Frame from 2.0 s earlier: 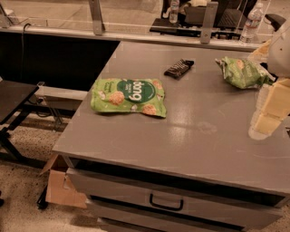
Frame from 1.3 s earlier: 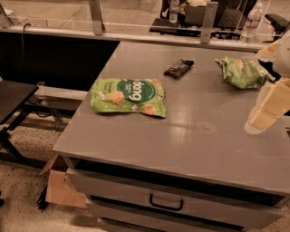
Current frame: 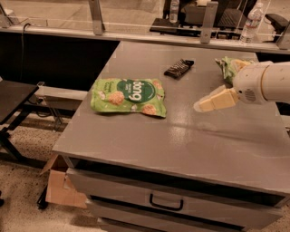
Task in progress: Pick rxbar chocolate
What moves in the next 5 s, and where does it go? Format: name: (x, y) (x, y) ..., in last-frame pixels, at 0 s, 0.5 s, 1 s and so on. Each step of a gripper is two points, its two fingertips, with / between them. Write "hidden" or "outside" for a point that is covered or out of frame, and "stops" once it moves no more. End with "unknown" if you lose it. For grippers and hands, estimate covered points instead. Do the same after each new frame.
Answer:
robot gripper: (197, 107)/(233, 63) (195, 104)/(233, 60) (186, 98)/(225, 59) (177, 94)/(215, 58) (168, 87)/(205, 56) (165, 80)/(203, 53) (161, 75)/(201, 54) (163, 72)/(190, 59) (164, 71)/(183, 60) stops

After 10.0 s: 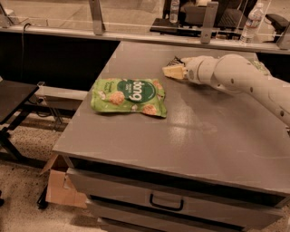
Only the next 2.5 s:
black RXBAR chocolate bar: (176, 66) (176, 66) (176, 66) (176, 61) (178, 45) (176, 60)
robot gripper: (164, 71)/(182, 60) (164, 71)/(182, 60) (164, 71)/(182, 60) (165, 65)/(182, 55) (168, 50)/(182, 39) (167, 41)/(174, 36)

